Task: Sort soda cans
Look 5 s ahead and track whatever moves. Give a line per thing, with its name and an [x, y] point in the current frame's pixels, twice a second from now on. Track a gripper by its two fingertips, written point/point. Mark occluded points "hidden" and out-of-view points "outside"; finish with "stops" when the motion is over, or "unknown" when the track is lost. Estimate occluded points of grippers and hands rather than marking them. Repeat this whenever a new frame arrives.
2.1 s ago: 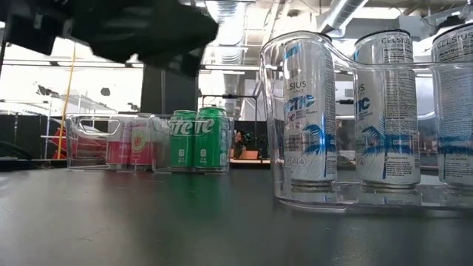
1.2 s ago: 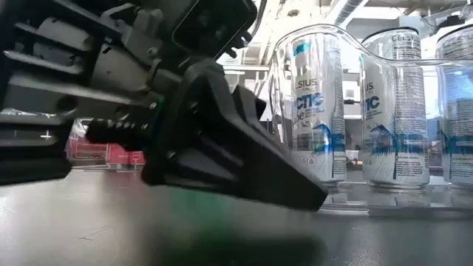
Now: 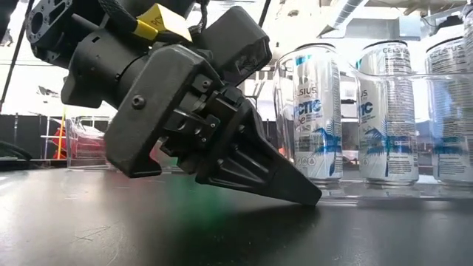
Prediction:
clear bin of silver Celsius cans: [384, 126] [382, 128] [382, 129] [384, 131] [381, 132] [373, 133] [363, 135] [344, 137] [324, 139] [309, 140] [309, 140]
left gripper: [318, 199]/[311, 195] [318, 193]/[313, 191] [318, 189]/[313, 187] [317, 185]/[313, 183] [310, 183]/[306, 182] [294, 185]/[290, 184] [277, 182]/[273, 180] [258, 155]/[254, 154] [238, 128]/[235, 127] [221, 109]/[218, 107] [215, 103]/[213, 102]
right gripper: outside outside outside outside outside outside [442, 173]/[447, 175] [407, 171]/[412, 172] [372, 169]/[376, 169] [342, 166]/[346, 166] [303, 156]/[307, 157]

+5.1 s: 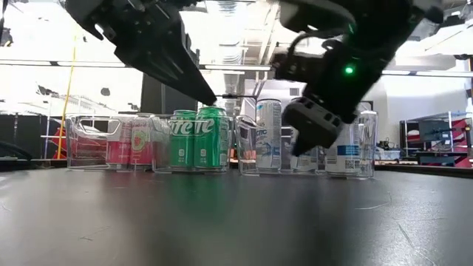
clear bin of silver Celsius cans: [309, 140] [309, 140] [309, 140] [309, 140] [309, 140] [309, 140] [309, 140] [309, 140] [307, 140] [299, 140] [293, 140]
left gripper: [214, 101]/[211, 100] [174, 46]/[171, 44] [136, 8]/[133, 7] [137, 9]/[134, 8] [137, 10]/[135, 8] [137, 10]/[135, 8] [137, 10]/[135, 8] [144, 14]/[141, 13] stops
right gripper: [293, 154]/[298, 154] [253, 147]/[257, 148] [243, 143]/[247, 144] [243, 142]/[247, 143] [266, 143]/[270, 144] [322, 148]/[326, 149] [378, 153]/[382, 154] [392, 140]/[396, 141] [362, 142]/[365, 144] [335, 143]/[338, 144] [311, 141]/[314, 142]

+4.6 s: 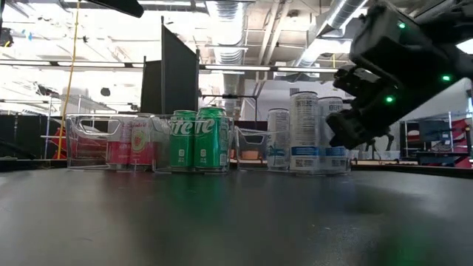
clear bin of silver Celsius cans: [297, 140] [292, 140] [289, 140] [287, 140] [287, 140] [287, 140] [287, 140] [287, 140] [282, 140] stops
left gripper: [142, 13]/[139, 12] [142, 13]/[139, 12] [142, 13]/[139, 12] [141, 15]/[138, 13] [137, 21]/[134, 19] stops
right gripper: [330, 143]/[333, 144] [307, 140]/[310, 141] [293, 138]/[296, 139] [285, 139]/[288, 140] [303, 151]/[306, 152] [334, 151]/[338, 152] [325, 152]/[330, 154] [319, 154]/[323, 154] [317, 154]/[321, 155] [313, 154]/[316, 155] [302, 150]/[305, 152]

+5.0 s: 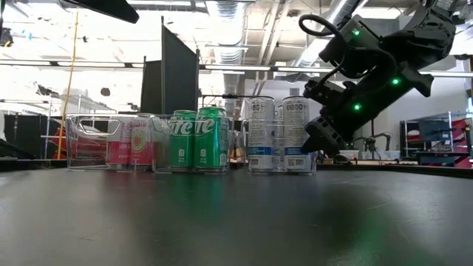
clear bin of silver Celsius cans: [279, 140] [279, 140] [279, 140] [279, 140] [279, 140] [276, 140] [272, 139] [269, 138] stops
left gripper: [137, 19]/[135, 18] [137, 19]/[135, 18] [134, 15]/[131, 14] [123, 12]/[120, 11] [126, 12]/[123, 10] [127, 13]/[124, 12] [127, 13]/[124, 12] [127, 13]/[124, 11] [125, 11]/[122, 10] stops
right gripper: [301, 150]/[304, 151] [288, 142]/[291, 143] [252, 146]/[255, 148] [309, 143]/[313, 145] [319, 136]/[326, 137] [313, 133]/[321, 135] [311, 134]/[318, 136] [311, 148]/[319, 150] [310, 150]/[320, 152] [323, 141]/[348, 143] [329, 140]/[362, 143]

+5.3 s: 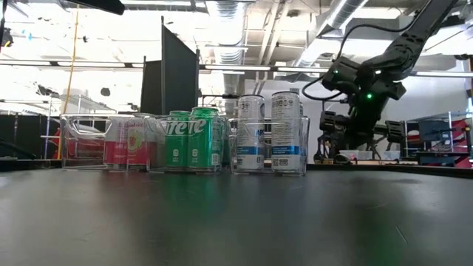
right gripper: [330, 140]/[362, 143] [322, 142]/[340, 143] [314, 145]/[324, 146] [302, 140]/[310, 140] [298, 145]/[307, 145] [295, 150]/[304, 150] [295, 151]/[304, 152] [296, 151]/[305, 152] [300, 151]/[309, 152] [307, 150]/[316, 151] [315, 148]/[324, 150]

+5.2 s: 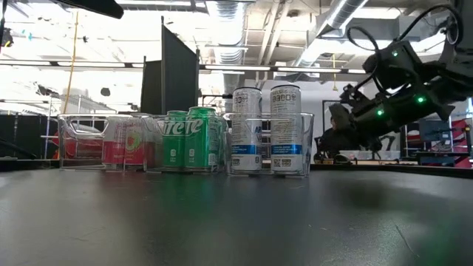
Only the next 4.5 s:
left gripper: [122, 14]/[119, 13] [122, 14]/[119, 13] [122, 14]/[119, 13] [122, 14]/[119, 13] [122, 14]/[119, 13] [123, 15]/[120, 14] [128, 38]/[125, 36] [134, 41]/[131, 40] [135, 35]/[132, 33] [135, 26]/[132, 24]
right gripper: [318, 148]/[327, 149] [311, 152]/[319, 153] [305, 157]/[312, 157] [299, 159]/[306, 160] [297, 159]/[304, 160] [306, 160]/[313, 161] [324, 148]/[331, 149] [327, 142]/[334, 143] [314, 147]/[321, 148] [297, 155]/[303, 156]

